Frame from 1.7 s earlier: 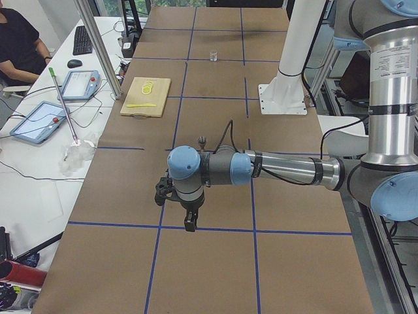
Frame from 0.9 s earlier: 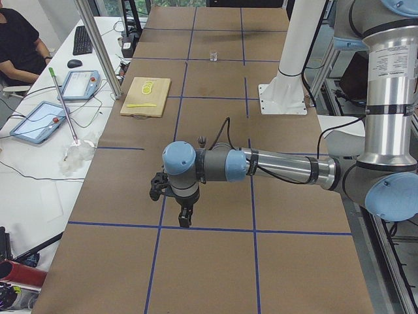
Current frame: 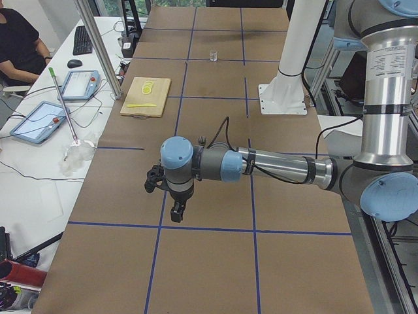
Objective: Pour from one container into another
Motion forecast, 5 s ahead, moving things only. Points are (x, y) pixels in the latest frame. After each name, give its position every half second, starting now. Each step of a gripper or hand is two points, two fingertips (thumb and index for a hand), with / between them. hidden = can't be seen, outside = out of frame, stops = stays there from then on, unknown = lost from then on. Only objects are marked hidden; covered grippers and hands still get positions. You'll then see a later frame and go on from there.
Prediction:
robot's left gripper: (180, 219)/(188, 196) (176, 202)/(183, 181) (174, 178)/(181, 160) (178, 161)/(184, 145) (197, 149)/(201, 133) (205, 146)/(207, 132) (207, 149)/(208, 134) (206, 149)/(207, 135) (204, 149)/(205, 136) (203, 151)/(204, 138) (202, 155)/(203, 142)

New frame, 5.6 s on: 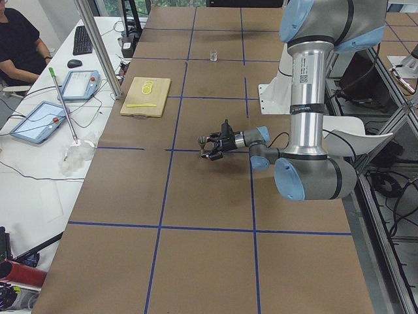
steel jigger: (202, 147) (202, 147) (202, 147) (202, 148) (202, 148) (203, 144) (203, 140) (203, 136) (203, 133) stops
robot's left gripper: (201, 156)/(202, 143) (201, 155)/(202, 143) (200, 155)/(200, 146) (199, 154)/(200, 147) (199, 153)/(199, 150) (199, 148)/(200, 145) (200, 143)/(201, 140) (200, 140)/(201, 137) (200, 136)/(201, 133) stops
robot's right gripper: (212, 8)/(212, 3) (212, 8)/(212, 3) (212, 8)/(211, 3) (212, 8)/(211, 3) (211, 8)/(211, 3) (211, 7)/(210, 2) (208, 7)/(208, 3) (205, 12)/(205, 8) (206, 24)/(207, 21) (211, 40)/(211, 35) (217, 47)/(216, 41)

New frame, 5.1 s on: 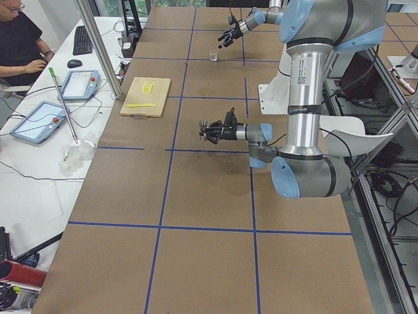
robot's right gripper: (217, 47)/(217, 41) (218, 53)/(218, 46) (217, 57)/(217, 49) (216, 58)/(216, 50) (214, 58)/(215, 50) (214, 59)/(214, 51) (214, 60)/(214, 52) (212, 60)/(213, 52) (211, 60)/(212, 52) (211, 60)/(211, 54) (210, 59)/(210, 55)

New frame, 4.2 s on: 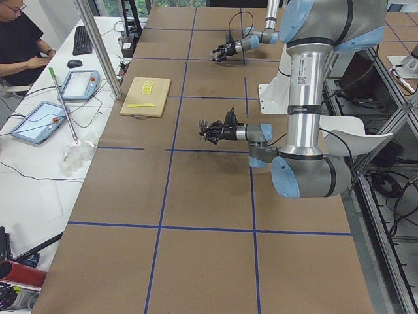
steel jigger: (203, 130) (203, 129) (204, 128) (204, 126) (204, 113) (208, 103) (212, 94) (212, 89) (212, 84) (213, 79) (214, 77)
hand on the left: (43, 57)/(50, 59) (43, 61)/(48, 63) (43, 65)/(46, 67) (42, 68)/(44, 71) outside outside outside outside outside outside outside
robot's left gripper: (200, 134)/(201, 131) (200, 134)/(201, 131) (200, 133)/(201, 130) (200, 129)/(201, 127) (201, 115)/(202, 112) (206, 105)/(208, 102) (209, 96)/(211, 95) (210, 87)/(212, 86) (210, 86)/(212, 85) (210, 82)/(213, 80) (211, 79)/(213, 78)

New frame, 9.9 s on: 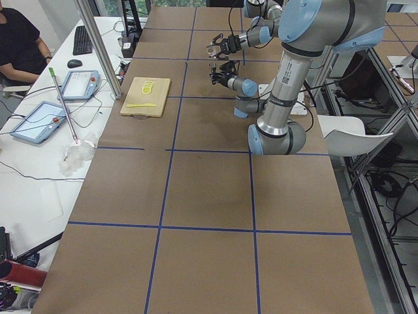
steel jigger: (214, 73) (214, 72) (214, 72) (213, 72) (213, 72) (213, 72) (213, 71) (212, 71) (210, 72) (207, 72) (204, 93)
robot's left gripper: (211, 75)/(213, 74) (211, 75)/(213, 74) (211, 75)/(213, 73) (211, 75)/(213, 74) (211, 75)/(213, 74) (211, 75)/(213, 73) (210, 74)/(213, 73) (210, 74)/(213, 72) (209, 73)/(211, 72) (204, 75)/(206, 74) (199, 83)/(202, 82)
robot's right gripper: (208, 55)/(206, 47) (208, 55)/(206, 46) (208, 53)/(205, 45) (207, 53)/(205, 44) (207, 53)/(205, 44) (208, 52)/(205, 44) (209, 52)/(206, 43) (209, 51)/(207, 42) (209, 49)/(207, 41) (210, 47)/(209, 40) (212, 43)/(210, 38)

